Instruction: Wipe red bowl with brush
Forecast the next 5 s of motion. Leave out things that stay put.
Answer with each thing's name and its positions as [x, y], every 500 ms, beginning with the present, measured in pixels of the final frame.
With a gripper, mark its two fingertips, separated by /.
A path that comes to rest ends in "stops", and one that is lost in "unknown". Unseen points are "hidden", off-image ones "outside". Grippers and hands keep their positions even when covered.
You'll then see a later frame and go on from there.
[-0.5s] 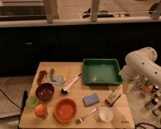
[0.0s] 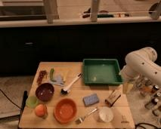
robot's right gripper: [125, 94]/[121, 76] [125, 94]/[121, 76] [125, 94]/[120, 76] [120, 95]/[114, 76] [114, 94]/[107, 76] [109, 93]/[102, 76] [104, 92]/[97, 75] [100, 91]/[93, 75] [97, 90]/[90, 74] [97, 90]/[89, 74] [95, 88]/[87, 73]

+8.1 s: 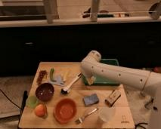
robot's right gripper: [90, 85]/[81, 71] [88, 85]/[78, 72] [83, 86]/[72, 74] [78, 86]/[67, 75] [76, 85]/[66, 74] [77, 86]/[67, 75] [78, 87]/[69, 77] [79, 87]/[70, 77] [79, 88]/[71, 77] [80, 88]/[72, 78] [81, 88]/[73, 78]

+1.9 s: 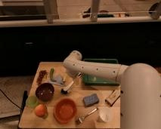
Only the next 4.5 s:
robot's right gripper: [77, 85]/[66, 74] [76, 86]/[67, 75] [78, 87]/[69, 76] [78, 87]/[70, 77] [79, 88]/[71, 77] [80, 88]/[71, 78] [81, 88]/[72, 78] [81, 88]/[74, 79] [80, 86]/[75, 80] [78, 83]/[78, 82]

